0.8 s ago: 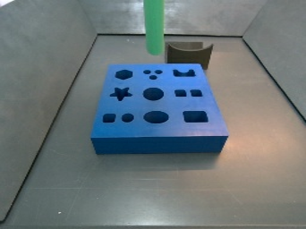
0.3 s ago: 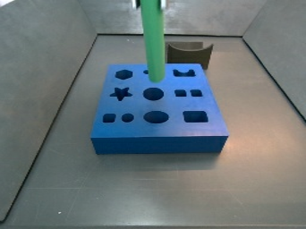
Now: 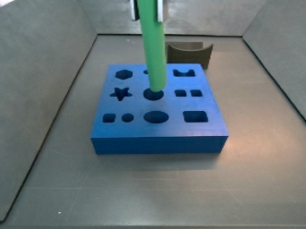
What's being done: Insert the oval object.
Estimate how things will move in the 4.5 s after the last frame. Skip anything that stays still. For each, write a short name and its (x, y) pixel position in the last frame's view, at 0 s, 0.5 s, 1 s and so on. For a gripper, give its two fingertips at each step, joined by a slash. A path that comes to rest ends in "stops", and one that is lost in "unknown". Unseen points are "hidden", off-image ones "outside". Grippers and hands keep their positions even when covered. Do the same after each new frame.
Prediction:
green oval peg: (153, 44) (150, 59) (150, 65) (150, 70) (150, 75) (151, 76) (154, 77) (157, 81) (154, 92) (166, 109)
blue block with shaped holes: (158, 107) (158, 107) (158, 107) (158, 107) (158, 107) (158, 107) (158, 107) (158, 107) (157, 108) (165, 110)
robot gripper: (136, 20)/(160, 22) (132, 38)/(154, 44) (137, 42)/(151, 51) (142, 46)/(147, 57) (146, 49)/(144, 63) (148, 50)/(143, 64) (154, 52)/(148, 65) (157, 55)/(151, 69) (155, 66)/(149, 80) (168, 86)/(163, 99)

